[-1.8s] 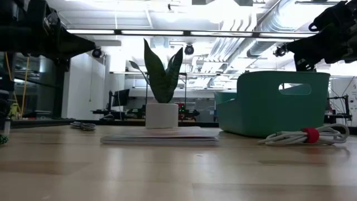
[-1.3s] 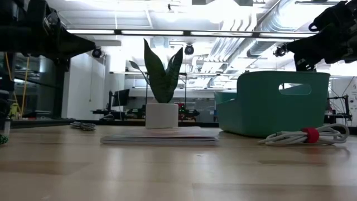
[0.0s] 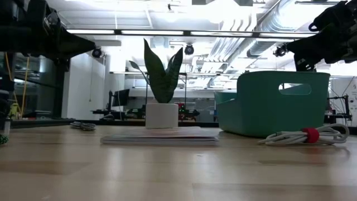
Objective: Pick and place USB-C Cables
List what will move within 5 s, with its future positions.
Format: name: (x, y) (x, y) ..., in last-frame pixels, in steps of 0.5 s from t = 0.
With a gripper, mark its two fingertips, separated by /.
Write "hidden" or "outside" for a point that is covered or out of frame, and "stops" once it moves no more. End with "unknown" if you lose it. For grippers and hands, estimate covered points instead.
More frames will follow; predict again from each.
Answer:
robot's right gripper: (287, 48)/(287, 48) (287, 48)/(287, 48) (287, 48)/(287, 48) (287, 48)/(287, 48) (287, 48)/(287, 48) (287, 47)/(287, 47) (287, 16)/(287, 16) (283, 22)/(275, 35) (283, 24)/(274, 39) (282, 24)/(274, 40) outside/(268, 5)

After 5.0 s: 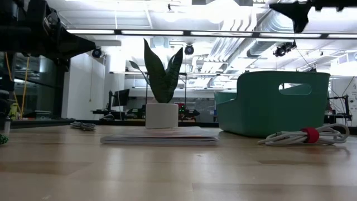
red cable bundle with pink strap: hidden hidden hidden hidden hidden hidden hidden hidden (277, 26) hidden (254, 10)
robot's right gripper: outside/(268, 5) outside/(291, 11) outside outside outside outside outside outside outside outside (245, 7)/(245, 7)

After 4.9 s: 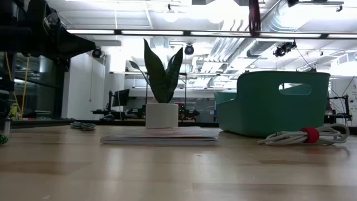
robot's left gripper: (95, 46)/(95, 46) (95, 46)/(95, 46) (95, 46)/(95, 46) (95, 46)/(95, 46) (95, 46)/(95, 46) (95, 46)/(95, 46) (95, 46)/(95, 46) (95, 46)/(95, 46) (95, 46)/(95, 46) (95, 44)/(95, 44) (92, 18)/(92, 18)
robot's right gripper: outside (253, 67)/(253, 67) (258, 110)/(258, 110) (259, 124)/(260, 124) (258, 124)/(262, 122) (260, 98)/(265, 94) (231, 40)/(233, 49) (233, 7)/(231, 19) stops

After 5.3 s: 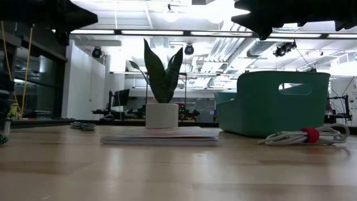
gray braided cable bundle: (83, 126) (83, 126) (83, 126) (83, 126) (83, 126) (83, 126) (86, 110) (88, 94) (91, 78) (100, 42) (103, 24)
robot's left gripper: (98, 21)/(98, 19) (103, 29)/(103, 19) (94, 55)/(102, 52) (74, 94)/(86, 95) (74, 119)/(89, 115) (73, 128)/(89, 124) (73, 127)/(83, 126) (77, 125)/(77, 125) (100, 76)/(100, 76) (109, 38)/(109, 38) (110, 4)/(110, 4)

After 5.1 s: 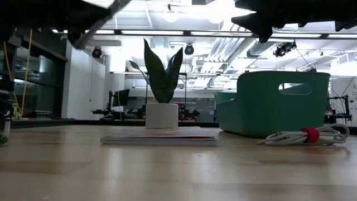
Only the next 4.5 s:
gray braided cable bundle: (103, 21) (119, 23) (137, 14) (138, 12) (142, 11) (151, 11) (154, 13) (193, 30) (216, 35) (231, 36)
robot's left gripper: (111, 13)/(111, 13) (126, 16)/(126, 16) outside outside outside outside outside (138, 4)/outside (101, 6)/outside (101, 6)/outside
robot's right gripper: (235, 5)/(231, 19) outside/(218, 13) outside/(173, 6) outside outside outside outside (189, 3)/(189, 4) (238, 9)/(238, 9) (236, 14)/(236, 14)

